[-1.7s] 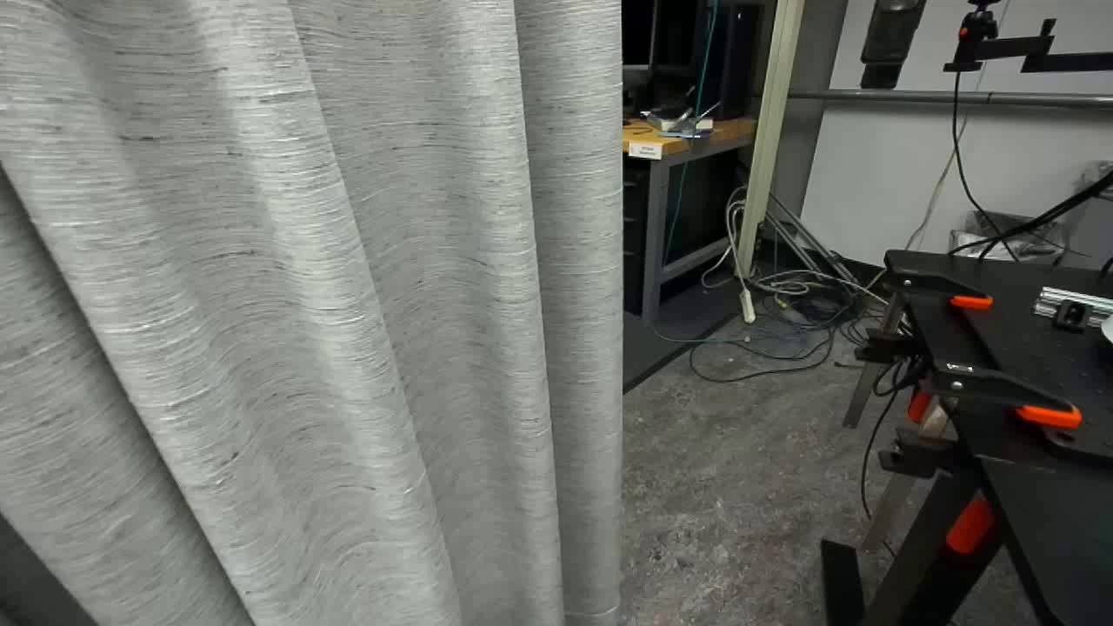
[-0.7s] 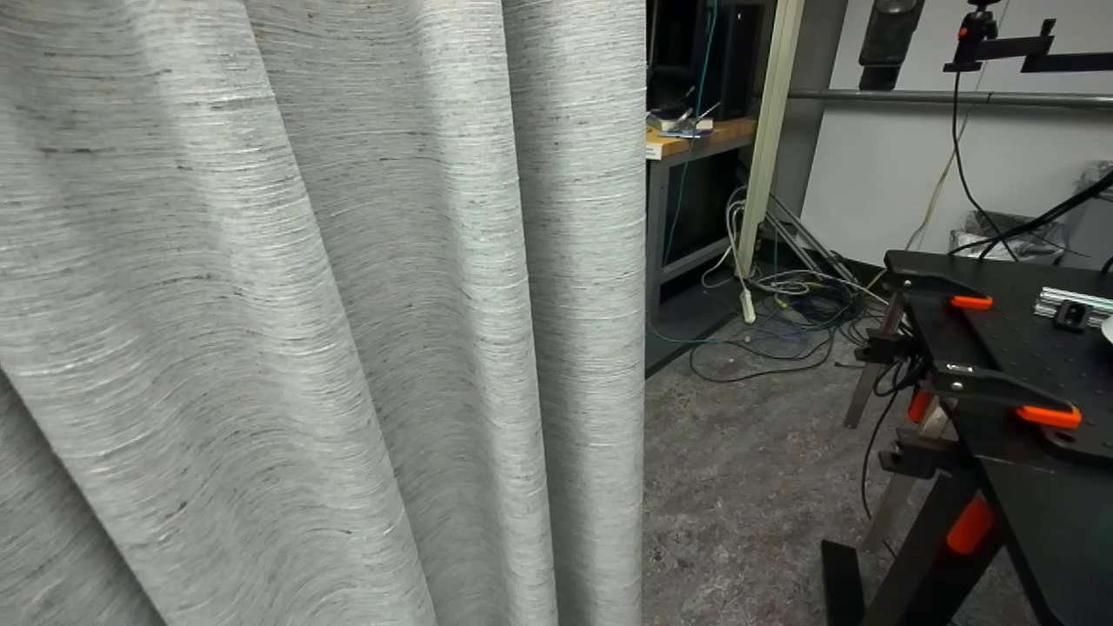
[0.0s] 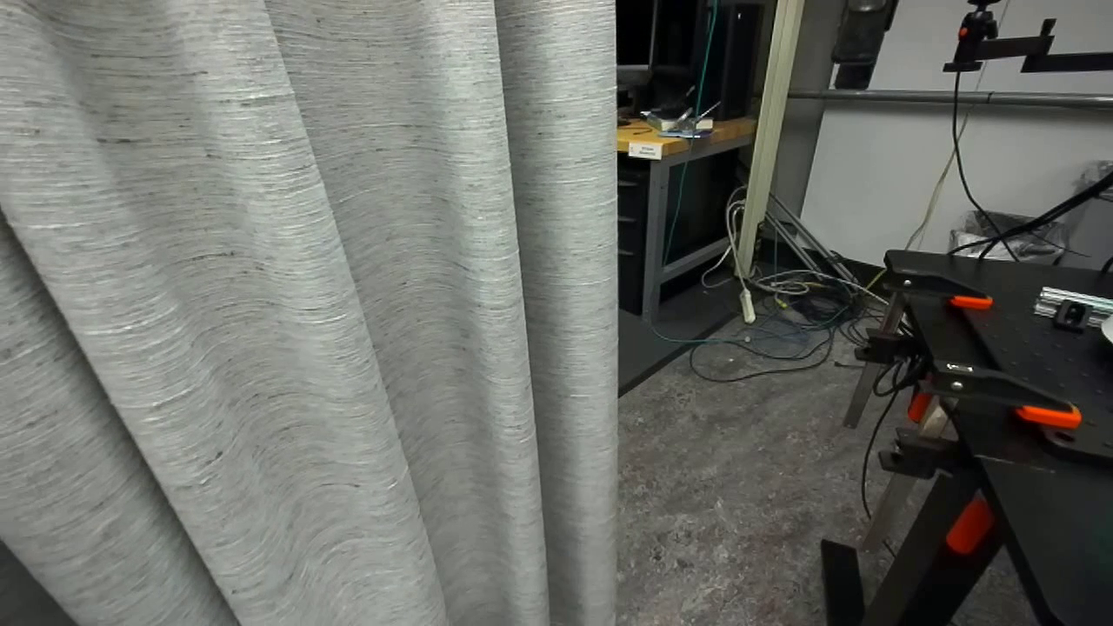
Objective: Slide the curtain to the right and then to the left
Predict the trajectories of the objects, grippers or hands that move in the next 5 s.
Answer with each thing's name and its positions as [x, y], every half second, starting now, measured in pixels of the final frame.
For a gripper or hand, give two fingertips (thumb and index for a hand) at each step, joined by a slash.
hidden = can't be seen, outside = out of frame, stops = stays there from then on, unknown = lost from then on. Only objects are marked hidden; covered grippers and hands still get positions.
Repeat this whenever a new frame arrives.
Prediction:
grey textured curtain: [310, 308] [309, 308] [308, 309] [307, 310] [297, 313] [277, 317] [269, 315] [281, 311] [292, 307] [301, 307] [318, 299]
gripper: [850, 88]/[850, 67] [747, 90]/[724, 67] [659, 84]/[616, 58] [620, 68]/[571, 37] [546, 33]/outside [486, 20]/[459, 3] [483, 43]/[482, 42] [526, 53]/[525, 52] [565, 30]/[564, 30] [589, 16]/[588, 16] outside

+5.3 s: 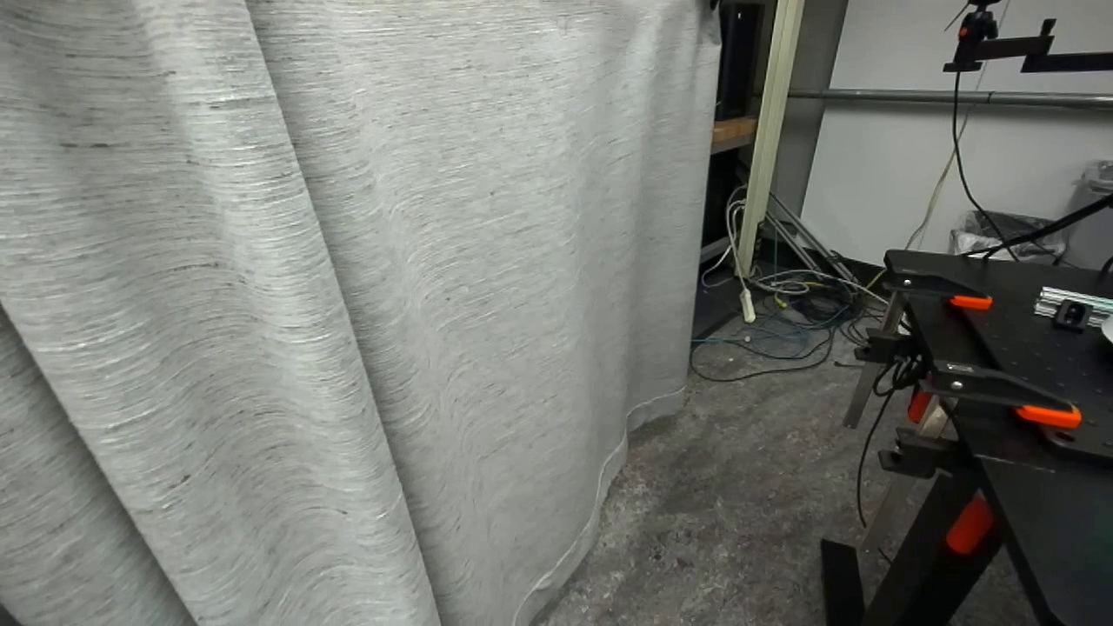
grey textured curtain: [337, 289] [358, 284] [376, 287] [408, 295] [437, 300] [412, 301] [363, 300] [352, 299] [363, 296] stops
human hand: outside outside outside outside [1107, 98]/[1076, 108] [1109, 97]/[1083, 108] [1111, 87]/[1099, 97] [1109, 77]/[1098, 93] [1083, 37]/[1062, 74] [1090, 31]/[1066, 69] [1064, 53]/[1039, 87]
gripper: [718, 5]/[717, 5] [752, 13]/[751, 13] [799, 27]/[799, 27] [876, 25]/[876, 25] outside [939, 2]/outside [793, 104]/[796, 108] [642, 113]/[632, 119] [524, 66]/[489, 55] outside outside

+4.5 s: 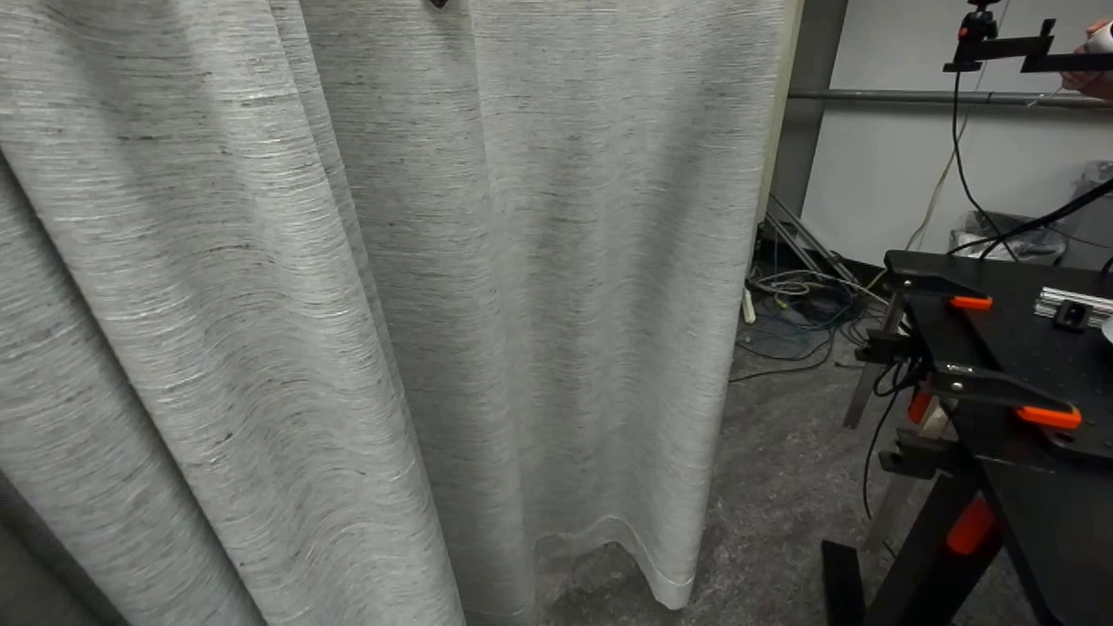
grey textured curtain: [369, 297] [369, 297] [370, 296] [370, 296] [372, 296] [371, 295] [361, 295] [352, 294] [361, 290] [393, 285] [410, 286]
human hand: [1092, 30]/[1068, 68] [1065, 51]/[1040, 86] [1039, 73]/[1013, 104] [1016, 87]/[990, 116] [1006, 89]/[978, 117] [1007, 92]/[974, 118] outside outside outside outside outside
gripper: outside outside [354, 45]/[276, 21] [306, 81]/[228, 74] [277, 116]/[245, 119] [333, 112]/[332, 112] [395, 76]/[394, 76] [486, 30]/[485, 30] [583, 8]/[582, 9] [612, 25]/[611, 25] [535, 63]/[534, 63]

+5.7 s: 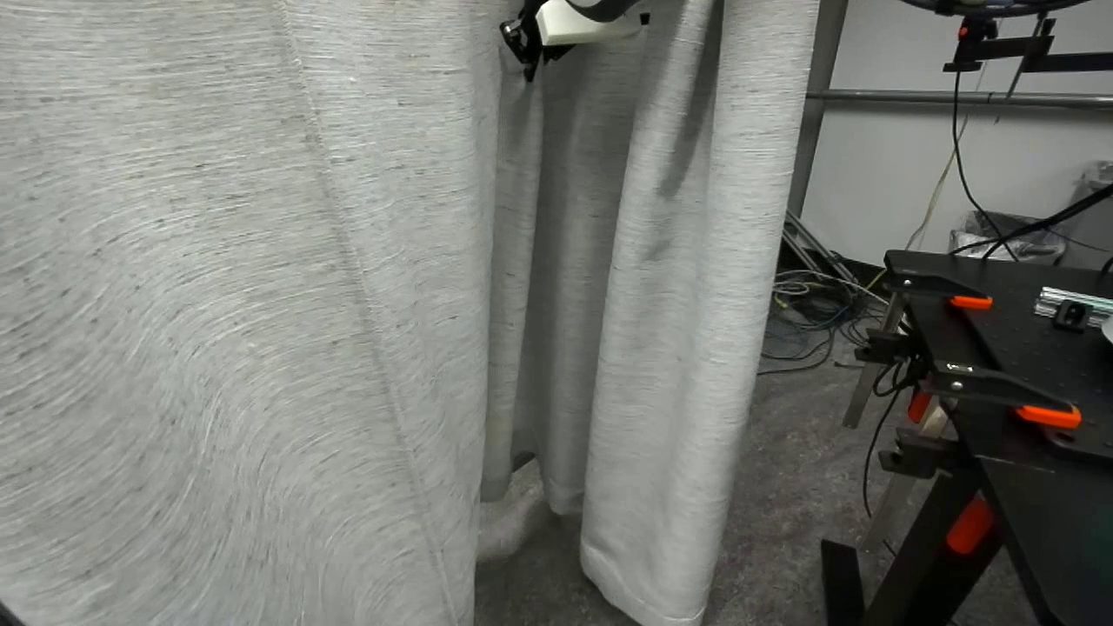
grey textured curtain: [379, 297] [398, 297] [417, 299] [427, 301] [397, 299] [366, 298] stops
gripper: [532, 77]/[530, 77] [591, 105]/[560, 110] [645, 123]/[604, 137] [637, 116]/[597, 122] [624, 75]/[577, 64] [673, 38]/[630, 25] [731, 27]/[684, 16] [720, 11]/[665, 1] outside outside [759, 12]/[700, 10]

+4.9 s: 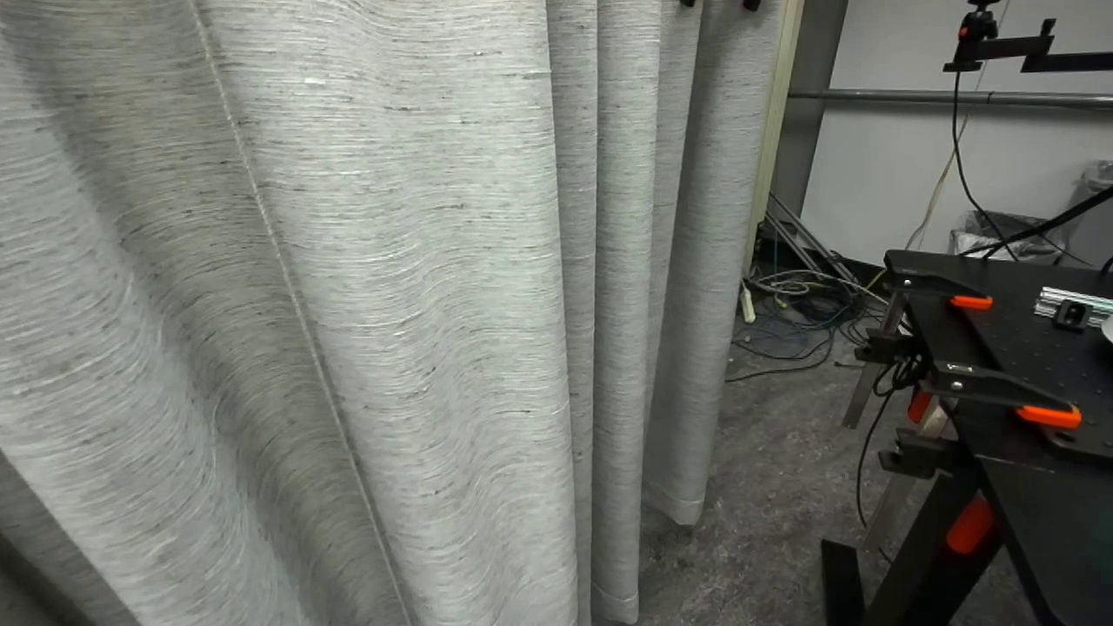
grey textured curtain: [367, 299] [368, 299] [366, 299] [358, 300] [347, 302] [334, 305] [319, 306] [303, 306] [288, 306] [274, 307] [309, 311]
human hand: outside outside outside outside outside outside outside outside [993, 101]/[953, 113] [1000, 110]/[954, 132] [1059, 119]/[1003, 128]
gripper: [748, 7]/[690, 4] [772, 18]/[713, 20] [780, 21]/[721, 25] outside/[703, 3] outside outside outside outside outside outside outside

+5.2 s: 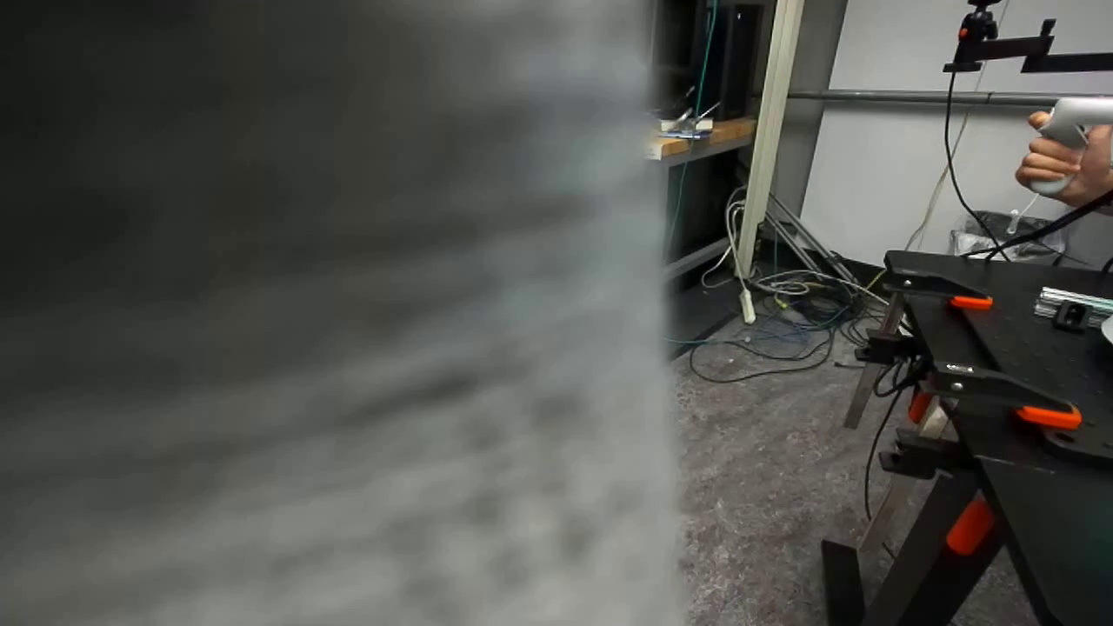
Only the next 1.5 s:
grey textured curtain: [332, 313] [369, 311] [405, 309] [435, 308]
human hand: [1092, 122]/[1031, 120] [1082, 128]/[1022, 123] [1072, 134]/[1013, 126] [1064, 139]/[1005, 129]

